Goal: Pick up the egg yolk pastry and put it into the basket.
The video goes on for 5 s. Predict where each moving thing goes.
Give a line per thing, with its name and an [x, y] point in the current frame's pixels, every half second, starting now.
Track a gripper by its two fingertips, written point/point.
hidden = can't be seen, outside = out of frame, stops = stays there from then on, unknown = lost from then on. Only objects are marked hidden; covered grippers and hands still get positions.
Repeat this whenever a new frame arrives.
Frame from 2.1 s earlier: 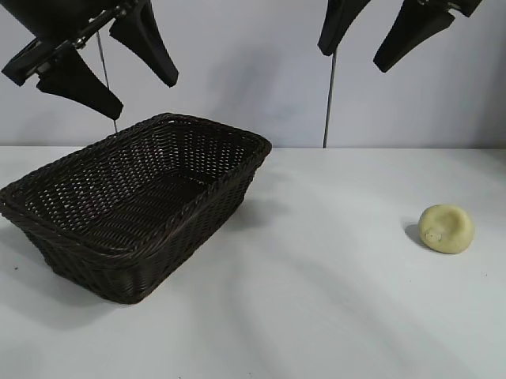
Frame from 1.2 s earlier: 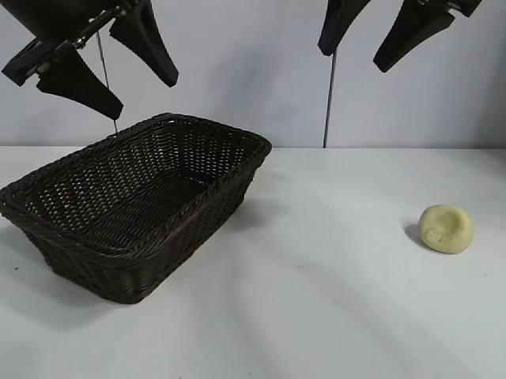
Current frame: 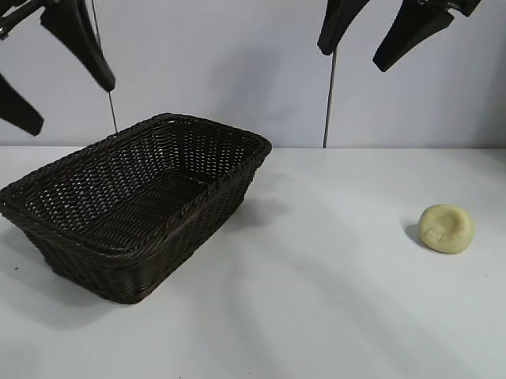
dark wicker basket: [136, 205] [136, 205] [136, 205] [136, 205] [138, 205] [148, 204] [169, 198] [187, 181] [181, 173] [203, 176] [228, 205]
left gripper: [38, 131]/[111, 88] [0, 179]/[73, 137] [4, 209]/[69, 167] [18, 252]/[82, 207] [33, 265]/[74, 228] [49, 257]/[61, 232] [62, 237]/[74, 216] [66, 195]/[81, 183] [60, 173]/[75, 166] [94, 167]/[109, 161] [120, 192]/[135, 186]

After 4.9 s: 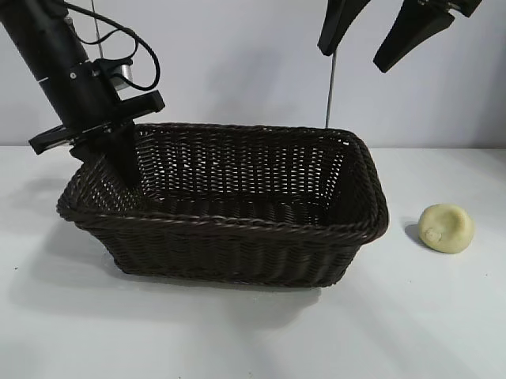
dark wicker basket: [226, 204] [235, 211] stops
left gripper: [119, 189]/[134, 184] [127, 202]/[145, 196] [108, 194]/[167, 186] [98, 167]/[152, 152] [77, 83]/[134, 62] [91, 72]/[149, 47] [108, 80]/[166, 53] [122, 87]/[179, 58] stops
right gripper: [325, 53]/[381, 69] [325, 54]/[381, 69] [325, 54]/[381, 69] [325, 54]/[381, 69] [326, 54]/[382, 70] [327, 55]/[383, 71] [327, 55]/[383, 71] [336, 57]/[392, 71] [384, 65]/[441, 70] [436, 80]/[494, 85] [435, 183]/[493, 187]

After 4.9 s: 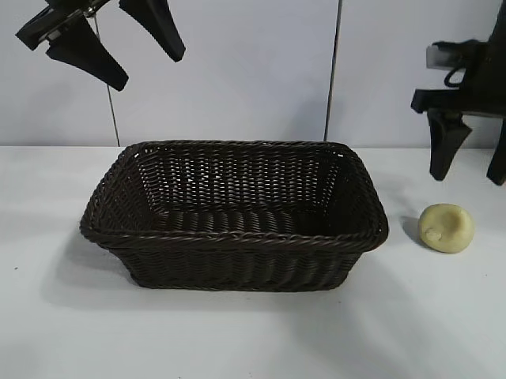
yellow egg yolk pastry: [446, 229] [446, 229] [448, 231] [450, 222] [449, 143] [442, 94] [391, 69] [310, 90] [289, 152] [279, 178] [274, 211]
right gripper: [437, 178]/[496, 183] [421, 204]/[477, 209] [432, 235]/[462, 226] [442, 223]/[465, 210] [442, 146]/[466, 132] [435, 95]/[461, 81] [383, 70]/[411, 56] [304, 93]/[330, 77] [282, 152]/[308, 139] [271, 149]/[300, 149] [269, 109]/[314, 118]

